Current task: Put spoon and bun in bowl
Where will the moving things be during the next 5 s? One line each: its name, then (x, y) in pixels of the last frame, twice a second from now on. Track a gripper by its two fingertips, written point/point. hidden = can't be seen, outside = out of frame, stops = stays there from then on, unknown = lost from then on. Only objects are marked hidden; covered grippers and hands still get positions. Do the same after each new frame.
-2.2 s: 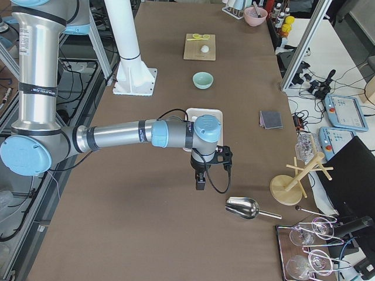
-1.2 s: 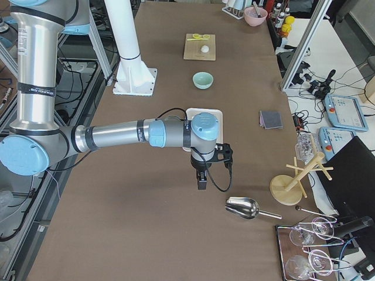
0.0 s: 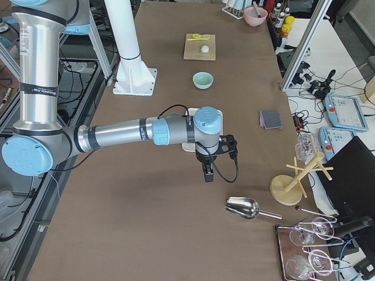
white spoon: hidden hidden hidden (200, 122) (200, 122) (200, 122) (200, 121) (205, 104) (210, 88) (210, 80) (206, 83)
robot's left gripper: outside/(206, 0) outside/(208, 1) outside/(208, 3) (209, 0)/(207, 4) (210, 0)/(208, 4) (210, 0)/(208, 4) (211, 0)/(210, 4) (211, 1)/(210, 4) (211, 1)/(210, 4) (211, 1)/(210, 4) (215, 3)/(214, 7)
robot's right gripper: (204, 160)/(207, 179) (208, 141)/(210, 159) (209, 125)/(207, 141) (208, 116)/(204, 129) (204, 117)/(201, 128) (206, 120)/(203, 130) (205, 122)/(205, 124) (208, 105)/(208, 107) (212, 84)/(211, 85) (215, 78)/(213, 81) (214, 74)/(209, 84)

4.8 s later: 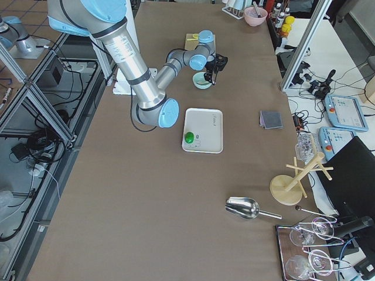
white bun: hidden hidden (204, 49) (204, 49) (204, 49) (205, 50) (205, 53) (205, 64) (203, 76) (202, 79) (202, 79)
robot's left gripper: (213, 1)/(212, 5) (217, 12)/(217, 15) (213, 31)/(212, 35) (206, 41)/(205, 46) (204, 45)/(203, 50) (203, 49)/(203, 50) (204, 52)/(204, 52) (203, 63)/(203, 63) (203, 69)/(202, 71) (205, 60)/(202, 64) (214, 39)/(211, 44)
robot's right gripper: (215, 75)/(210, 82) (214, 79)/(208, 91) (215, 96)/(211, 108) (215, 103)/(211, 115) (215, 104)/(211, 116) (216, 104)/(212, 117) (218, 108)/(213, 122) (217, 119)/(213, 134) (216, 121)/(213, 136) (218, 122)/(214, 137) (221, 137)/(219, 153)

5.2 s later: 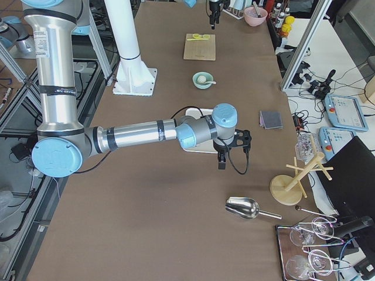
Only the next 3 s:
robot's left gripper: (216, 25)/(212, 30) (213, 6)/(208, 11) (207, 3)/(204, 7) (207, 1)/(205, 4) stops
robot's right gripper: (222, 148)/(221, 166) (220, 172)/(222, 192) (220, 176)/(222, 197) (221, 174)/(224, 195) stops

